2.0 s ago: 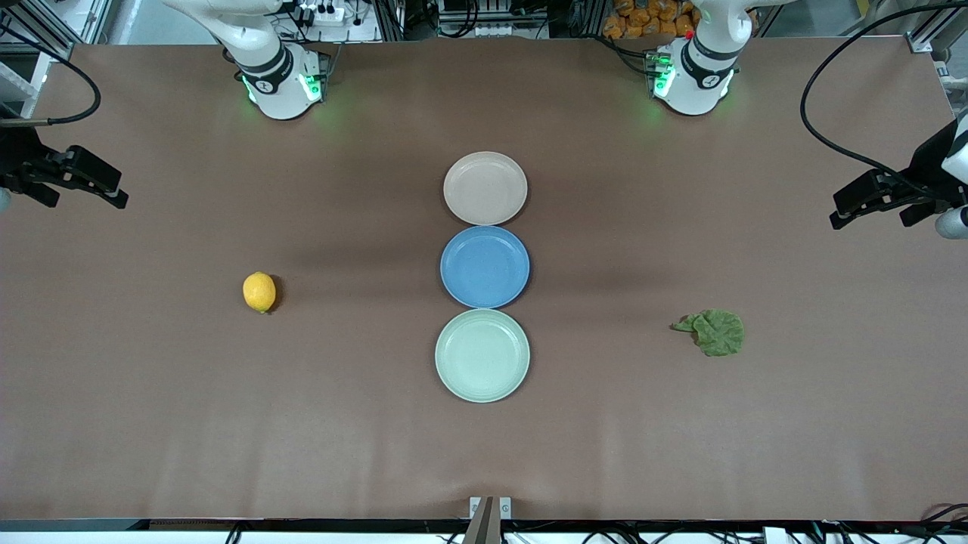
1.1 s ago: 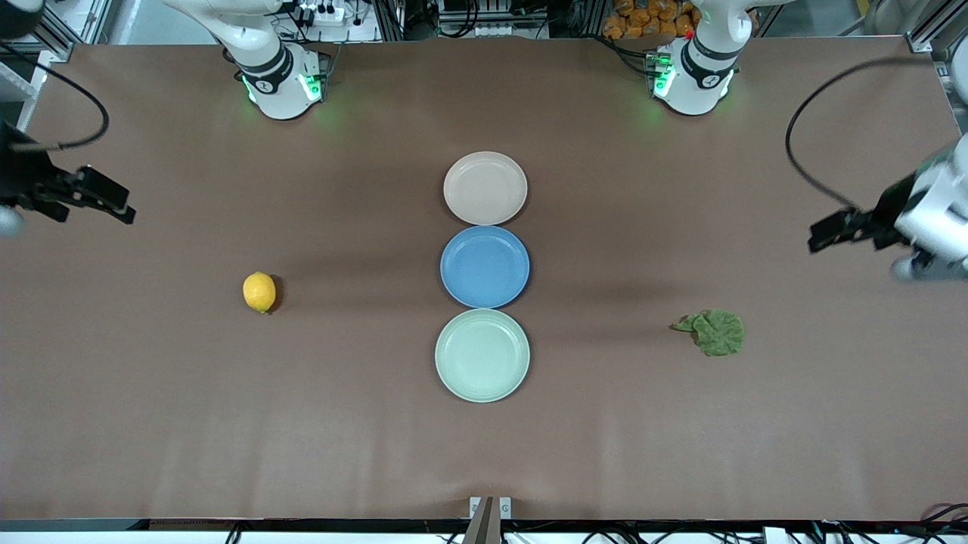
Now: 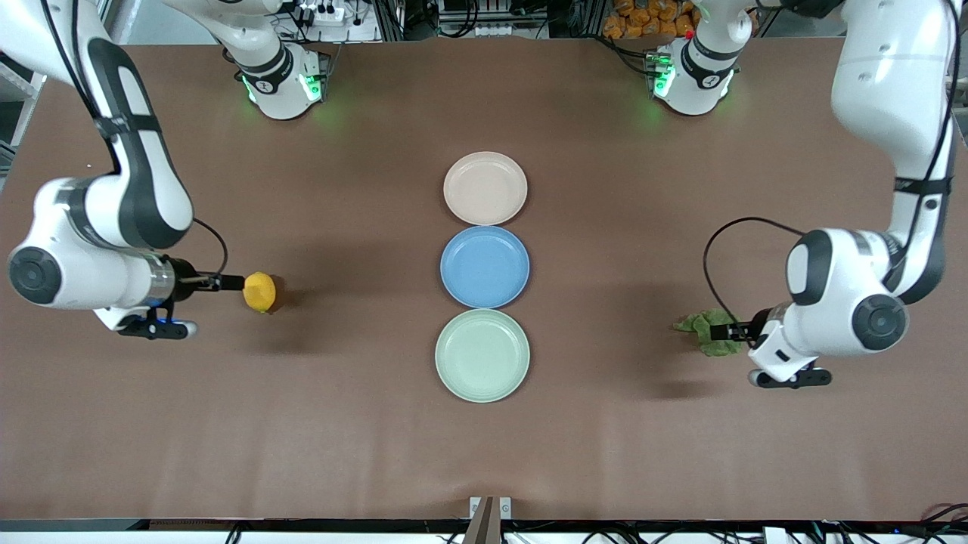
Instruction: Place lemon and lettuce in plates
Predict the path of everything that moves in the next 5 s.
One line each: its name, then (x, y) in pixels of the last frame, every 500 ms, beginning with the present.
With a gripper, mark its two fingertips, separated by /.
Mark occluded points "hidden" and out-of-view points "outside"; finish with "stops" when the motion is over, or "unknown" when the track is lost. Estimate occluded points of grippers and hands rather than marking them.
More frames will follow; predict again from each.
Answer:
yellow lemon: (260, 292) (260, 292) (260, 292) (262, 291) (290, 280) (351, 247) (426, 206) (468, 188) (479, 188) stops
green lettuce leaf: (712, 332) (712, 332) (712, 332) (712, 333) (710, 338) (671, 345) (617, 352) (557, 359) (504, 364) (476, 367) (476, 367)
robot's left gripper: (715, 334)/(757, 332) (698, 333)/(737, 330) (691, 331)/(728, 328) (703, 331)/(718, 329) (704, 335)/(706, 335) (687, 346)/(688, 346) (617, 346)/(619, 346) (546, 358)/(547, 358) (498, 361)/(499, 360) (484, 367)/(508, 358) (547, 382)/(587, 368)
robot's right gripper: (200, 281)/(241, 283) (226, 292)/(264, 294) (237, 289)/(273, 292) (245, 290)/(270, 292) (262, 282)/(288, 284) (367, 234)/(394, 239) (427, 187)/(454, 195) (460, 181)/(485, 189) (467, 182)/(491, 191) (467, 182)/(493, 193) (463, 184)/(497, 200)

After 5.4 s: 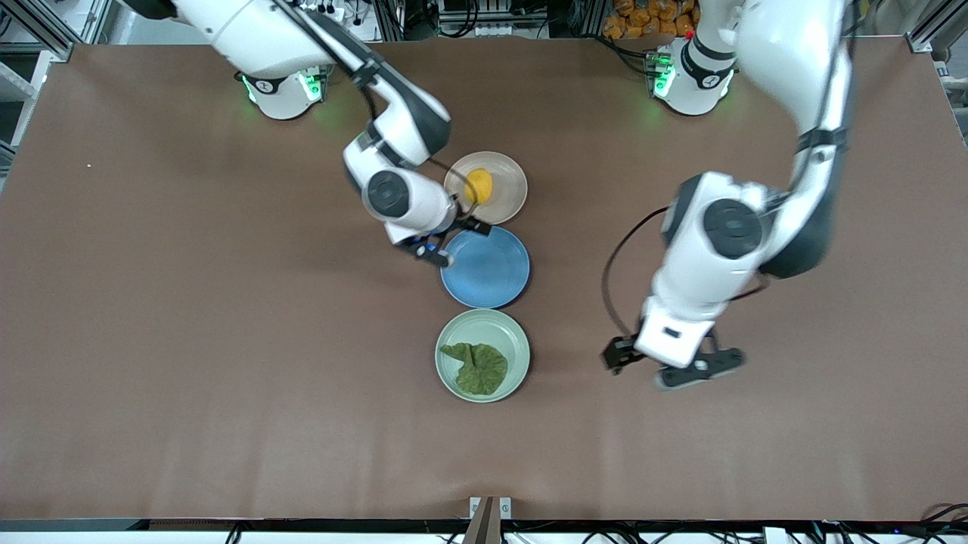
robot's left gripper: (617, 369)/(663, 356) (709, 319)/(765, 311) (782, 266)/(845, 261) (805, 235)/(868, 231) (812, 224)/(876, 219) (822, 225)/(886, 220) (822, 228)/(886, 223) (818, 230)/(882, 225) stops
robot's right gripper: (447, 212)/(482, 226) (364, 264)/(401, 275) (226, 284)/(273, 293) (140, 267)/(197, 273) (110, 248)/(170, 255) (72, 240)/(134, 249) (46, 219)/(108, 231) (47, 213)/(109, 224) stops

